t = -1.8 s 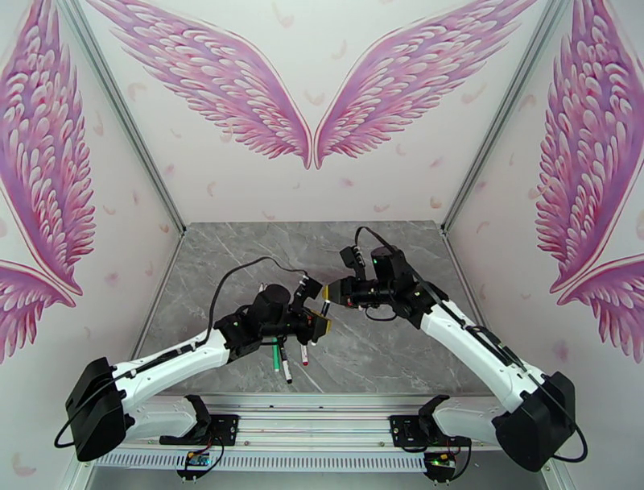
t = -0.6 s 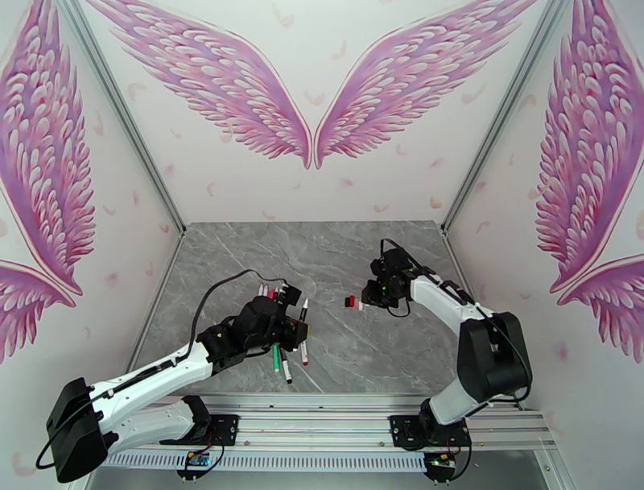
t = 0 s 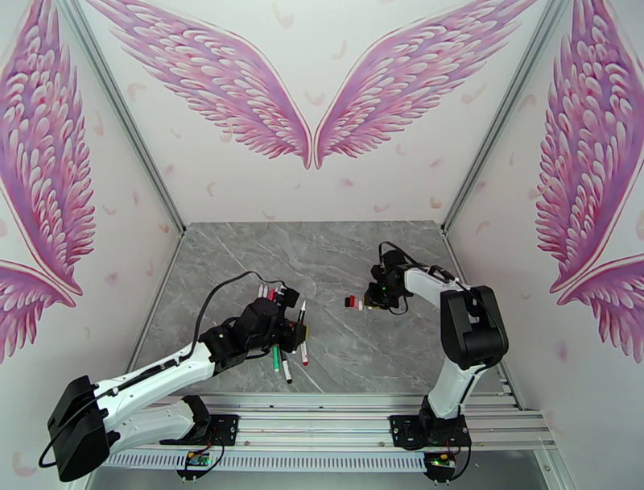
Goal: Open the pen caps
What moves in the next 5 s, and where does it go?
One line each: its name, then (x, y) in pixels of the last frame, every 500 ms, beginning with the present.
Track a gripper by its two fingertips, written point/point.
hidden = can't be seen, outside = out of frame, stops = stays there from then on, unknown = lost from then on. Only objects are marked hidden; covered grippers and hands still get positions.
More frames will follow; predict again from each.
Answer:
slim black pen: (299, 326) (300, 328) (300, 328) (299, 323) (297, 303) hidden (280, 305) stops
left gripper: (307, 330)/(303, 334) (308, 332)/(304, 336) (308, 331)/(304, 335) (307, 326)/(303, 330) (300, 308)/(295, 311) (286, 309)/(281, 308) (282, 309)/(276, 308) (284, 309)/(275, 308) (284, 318)/(273, 317) (280, 347)/(269, 346) (280, 352)/(270, 351)
right gripper: (365, 306)/(368, 309) (364, 306)/(369, 310) (364, 302)/(370, 308) (363, 299)/(371, 306) (361, 295)/(371, 304) (359, 294)/(370, 304) (359, 294)/(370, 304) (358, 296)/(369, 306) (352, 302)/(364, 312) (342, 307)/(356, 317) (339, 308)/(353, 318)

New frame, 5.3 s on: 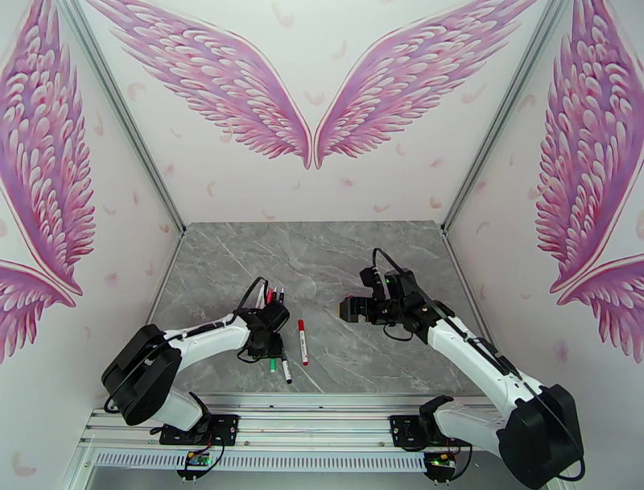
green pen: (274, 352) (272, 352) (278, 342) (298, 327) (313, 327) stops
translucent green pen cap: hidden hidden hidden (303, 307) (319, 308) (320, 308) hidden hidden hidden hidden hidden
left gripper: (278, 353)/(270, 352) (275, 353)/(269, 352) (282, 345)/(276, 346) (302, 329)/(298, 333) (316, 330)/(312, 334) (318, 329)/(314, 333) (319, 329)/(315, 333) (319, 329)/(316, 333) (321, 328)/(317, 333) (322, 326)/(318, 331) (325, 325)/(321, 330)
right gripper: (339, 308)/(353, 318) (337, 309)/(352, 319) (333, 303)/(350, 315) (323, 299)/(344, 312) (315, 297)/(334, 309) (313, 300)/(329, 310) (312, 302)/(323, 309) (313, 302)/(318, 308) (313, 302)/(317, 307) (313, 300)/(317, 305) (318, 294)/(322, 299)

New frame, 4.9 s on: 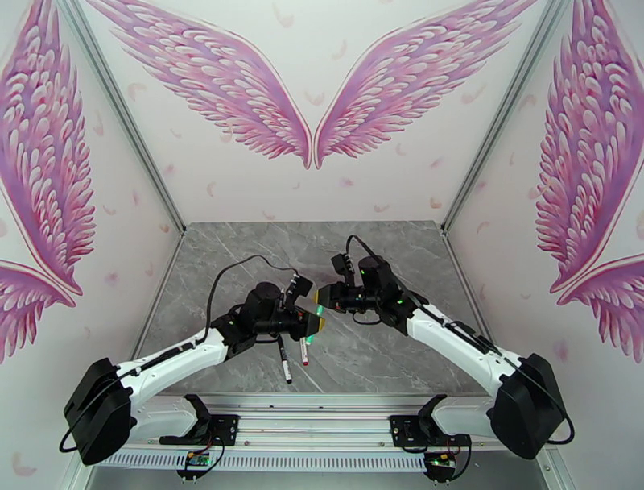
green pen: (315, 322) (322, 334) (313, 330) (298, 324) (298, 325) (299, 327) (299, 322) (298, 316) (298, 310) (296, 306) (284, 306)
left gripper: (324, 323)/(320, 328) (330, 336)/(325, 340) (320, 332)/(316, 336) (305, 326)/(301, 330) (305, 327)/(301, 332) (306, 329)/(302, 333) (305, 325)/(301, 329) (304, 319)/(300, 322) (303, 313)/(299, 316) (299, 311)/(294, 311) (287, 311)/(282, 310)
right gripper: (315, 296)/(319, 301) (330, 285)/(334, 290) (344, 288)/(347, 293) (372, 296)/(374, 300) (372, 300)/(375, 304) (372, 304)/(375, 307) (368, 303)/(374, 308) (363, 302)/(371, 309) (357, 300)/(369, 311) (345, 299)/(361, 312) (345, 300)/(368, 316)

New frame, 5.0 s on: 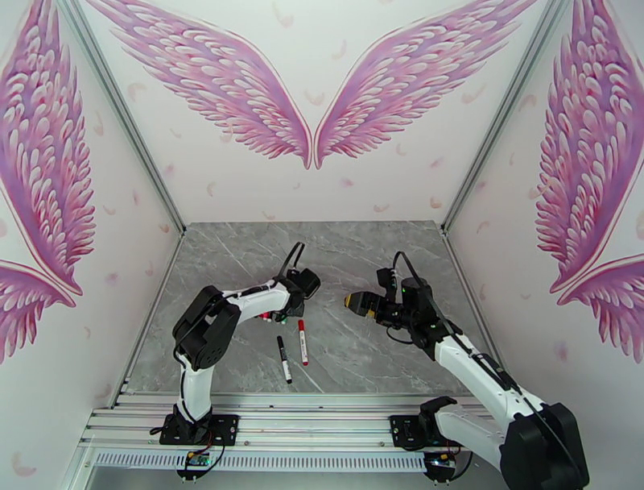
black and white marker: (285, 361) (285, 361) (285, 361) (285, 361) (285, 361) (283, 362) (288, 352) (305, 342) (315, 337) stops
black marker cap: (281, 342) (281, 342) (281, 342) hidden hidden hidden hidden (311, 321) (324, 319) stops
left gripper: (287, 311)/(282, 310) (288, 312)/(280, 311) (288, 314)/(278, 312) (286, 337)/(275, 336) (288, 357)/(277, 356) (287, 360)/(279, 359) (292, 350)/(286, 351) (310, 340)/(305, 342) (319, 338)/(315, 340) stops
right gripper: (345, 300)/(368, 316) (341, 305)/(364, 319) (337, 309)/(360, 322) (330, 315)/(353, 327) (327, 319)/(349, 329) (327, 320)/(349, 330) (328, 318)/(349, 329) (325, 308)/(345, 320) (322, 308)/(341, 320) (319, 312)/(334, 321) (319, 313)/(326, 318)

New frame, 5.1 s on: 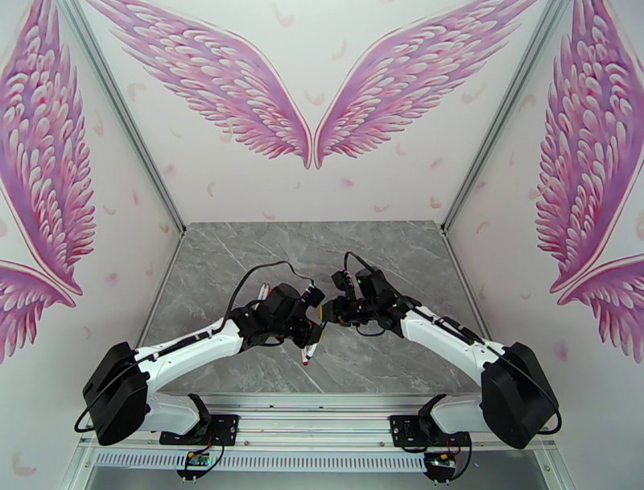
black and white marker: (317, 337) (315, 332) (314, 327) (317, 325) (321, 324) (324, 324) (322, 324) (311, 326) (304, 321) (300, 319) (299, 319)
black marker cap: (326, 319) (325, 314) (325, 309) (328, 306) (332, 304) (336, 303) hidden hidden hidden hidden (379, 308)
left gripper: (321, 337)/(317, 340) (323, 336)/(318, 339) (323, 331)/(318, 335) (327, 329)/(322, 333) (331, 329)/(326, 333) (334, 328)/(329, 333) (331, 329)/(326, 334) (319, 332)/(314, 336) (311, 326)/(306, 330) stops
right gripper: (319, 313)/(324, 318) (320, 308)/(323, 313) (319, 301)/(323, 306) (320, 300)/(324, 305) (324, 298)/(327, 303) (329, 297)/(332, 302) (334, 294)/(338, 299) (353, 286)/(356, 291) (371, 296)/(374, 300) (378, 303)/(381, 306) (378, 306)/(381, 309)

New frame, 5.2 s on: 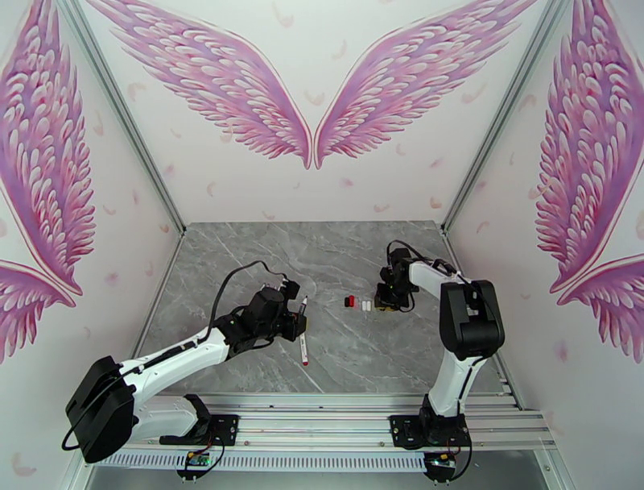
black and white marker: (299, 319) (299, 320) (299, 320) (296, 313) (293, 309) (288, 307) (286, 306) (286, 307) (286, 308) hidden hidden
left gripper: (306, 324)/(301, 328) (306, 324)/(301, 328) (306, 324)/(301, 328) (301, 319)/(296, 321) (295, 316)/(289, 316) (290, 313)/(284, 312) (288, 313)/(282, 312) (289, 313)/(281, 311) (290, 316)/(280, 314) (298, 331)/(287, 330) (307, 340)/(296, 339)
right gripper: (378, 306)/(381, 310) (375, 304)/(384, 310) (376, 303)/(385, 310) (357, 314)/(368, 323) (335, 322)/(349, 331) (328, 323)/(343, 333) (331, 321)/(347, 332) (333, 322)/(348, 333) (331, 326)/(346, 336) (329, 332)/(344, 341) (328, 335)/(343, 344)

